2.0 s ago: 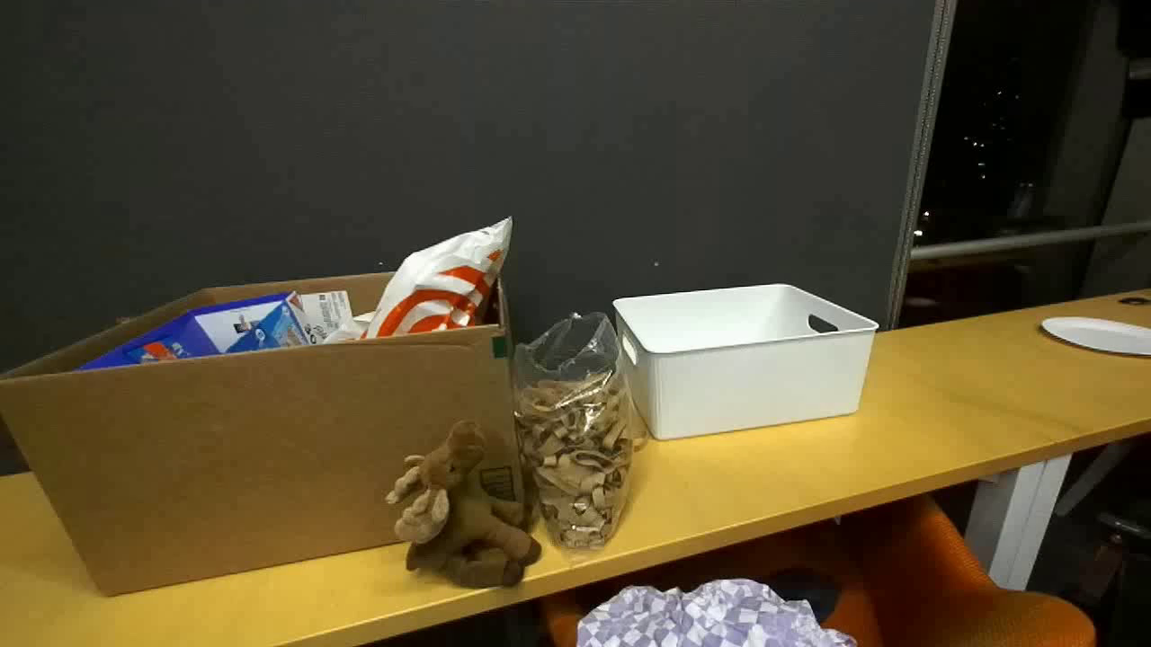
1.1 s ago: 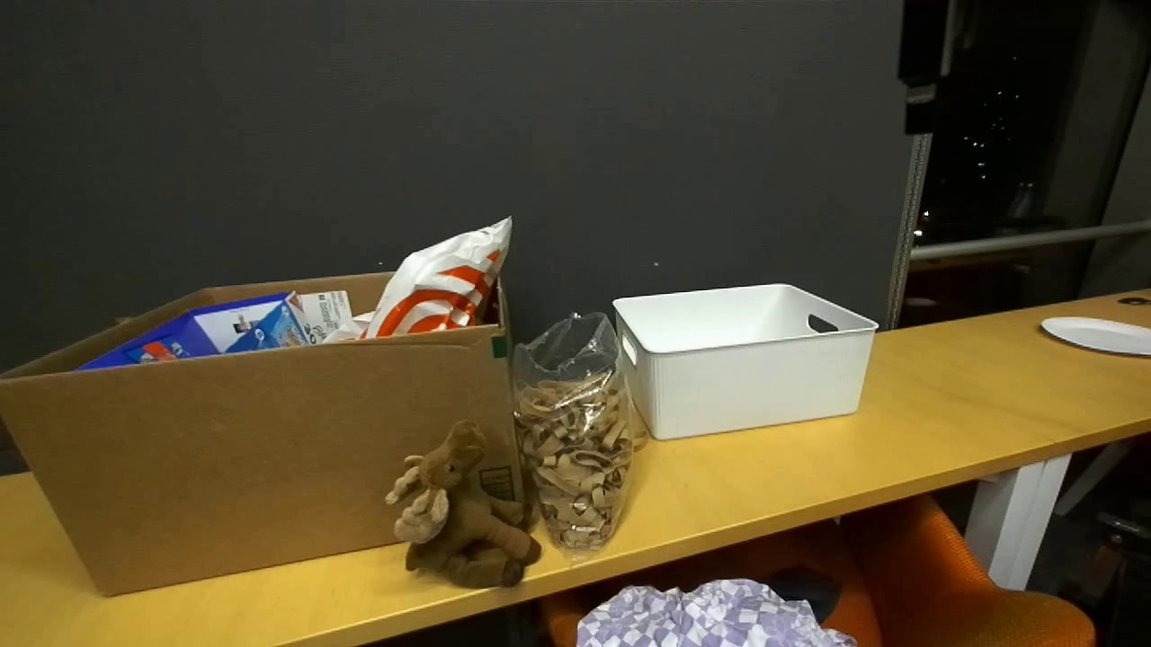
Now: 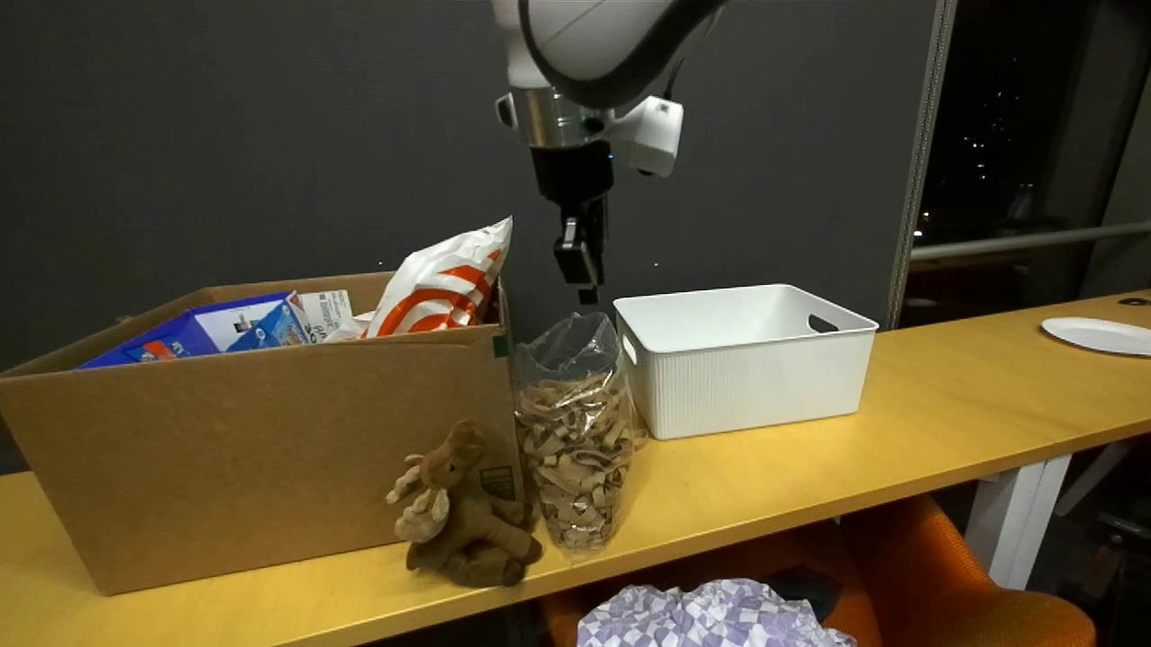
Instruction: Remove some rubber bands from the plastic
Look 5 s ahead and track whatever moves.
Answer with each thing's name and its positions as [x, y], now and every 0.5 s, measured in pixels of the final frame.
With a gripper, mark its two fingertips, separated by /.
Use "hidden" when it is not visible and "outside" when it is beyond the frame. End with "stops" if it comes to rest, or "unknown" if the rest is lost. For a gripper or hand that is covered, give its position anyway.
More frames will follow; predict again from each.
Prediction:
clump of tan rubber bands: [572, 406] [572, 406] [572, 406] [572, 406] [572, 406] [572, 408] [575, 414] [579, 416] [572, 399] [568, 344] [649, 304]
gripper: [596, 280]/[591, 299] [541, 322]/[541, 323] [537, 339]/[537, 340] [553, 337]/[553, 338] [571, 379]/[570, 380] [572, 394]/[566, 421] [584, 396]/[576, 435] [587, 416]/[584, 432] [580, 410]/[579, 413] [569, 324]/[567, 326] [625, 232]/[623, 233]

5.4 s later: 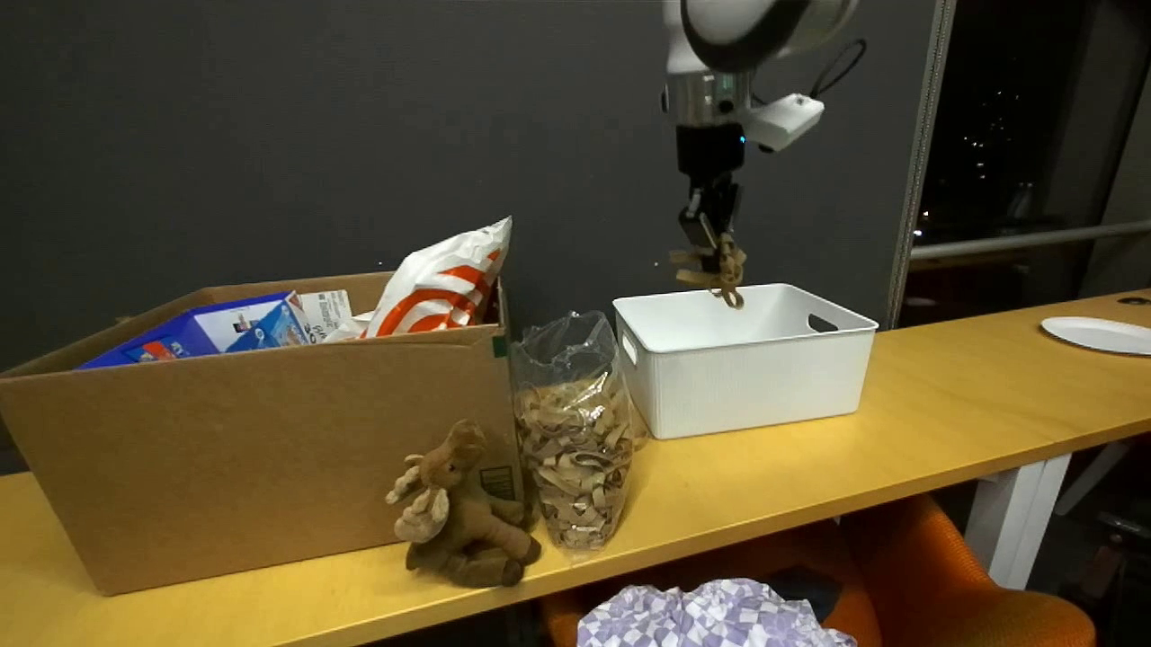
clump of tan rubber bands: [714, 271] [720, 355] [726, 438] [728, 468] stops
gripper: [716, 271]/[715, 273] [745, 392]/[744, 394] [725, 415]/[721, 427] [716, 383]/[702, 415] [677, 285]/[656, 312] [627, 232]/[620, 239] [576, 294]/[576, 295] [574, 349]/[574, 349] [567, 406]/[567, 407] [576, 411]/[574, 435] [593, 411]/[591, 450]

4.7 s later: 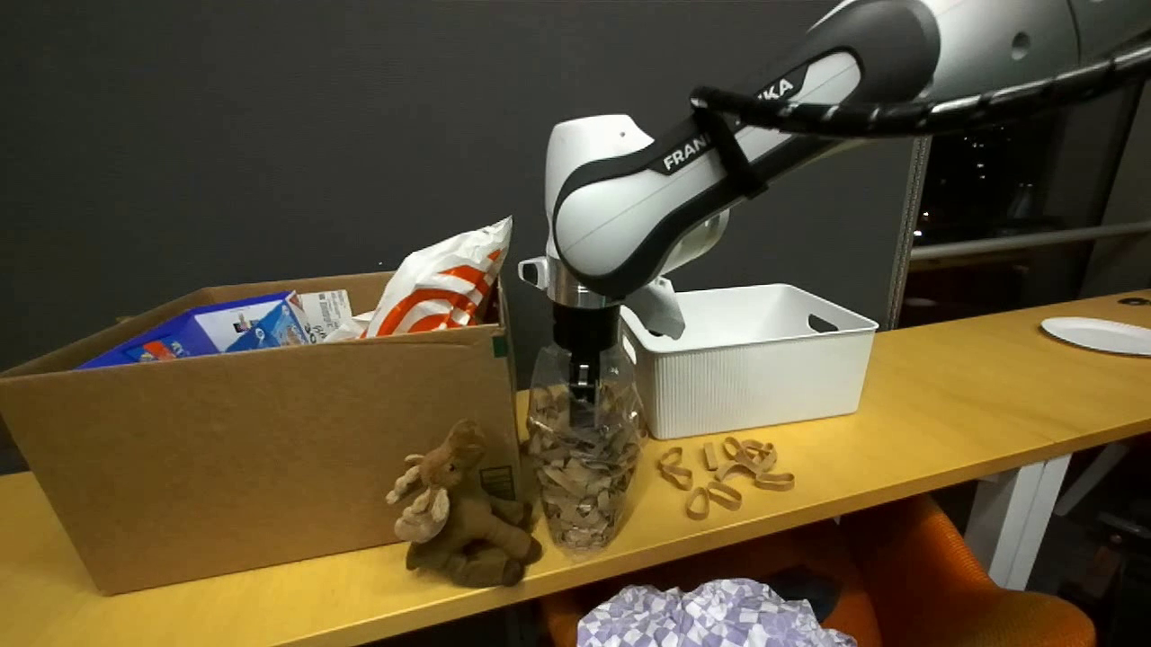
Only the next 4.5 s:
clear plastic bag of rubber bands: [583, 442] [586, 444] [583, 442] [579, 434] [576, 421] [583, 406] stops
clump of tan rubber bands: [584, 433] [590, 436] [590, 431] [584, 413] [576, 384] [578, 352] [600, 316] [623, 279] [674, 343] [733, 441]
gripper: [584, 412]/[582, 443] [594, 415]/[592, 449] [595, 427]/[594, 439] [589, 408]/[588, 411] [570, 378]/[569, 380] [578, 341]/[577, 343] [592, 303]/[591, 305] [633, 269]/[631, 270] [686, 342]/[684, 344] [737, 428]/[735, 432]

